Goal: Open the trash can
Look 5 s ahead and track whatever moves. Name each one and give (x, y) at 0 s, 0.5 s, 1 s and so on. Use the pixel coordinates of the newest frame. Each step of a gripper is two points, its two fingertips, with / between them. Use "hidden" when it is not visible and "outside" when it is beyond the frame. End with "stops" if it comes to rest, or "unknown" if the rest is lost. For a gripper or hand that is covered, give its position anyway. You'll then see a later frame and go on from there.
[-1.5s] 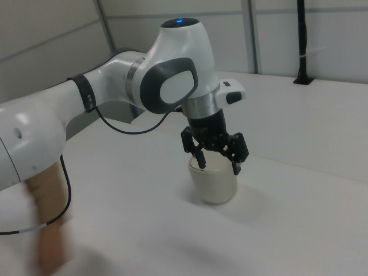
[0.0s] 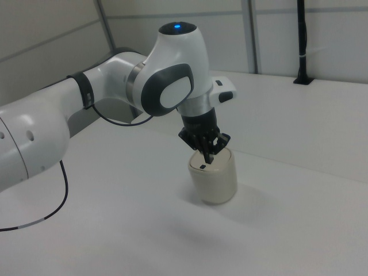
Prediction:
gripper: (211, 161)/(211, 161) (211, 151)/(211, 151) (209, 162)/(208, 162) (209, 162)/(209, 162) (214, 149)/(212, 149) (223, 163)/(203, 160) (232, 168)/(199, 163) (240, 173)/(205, 169) (241, 177)/(207, 170) (244, 178)/(209, 171) (245, 178)/(210, 171)

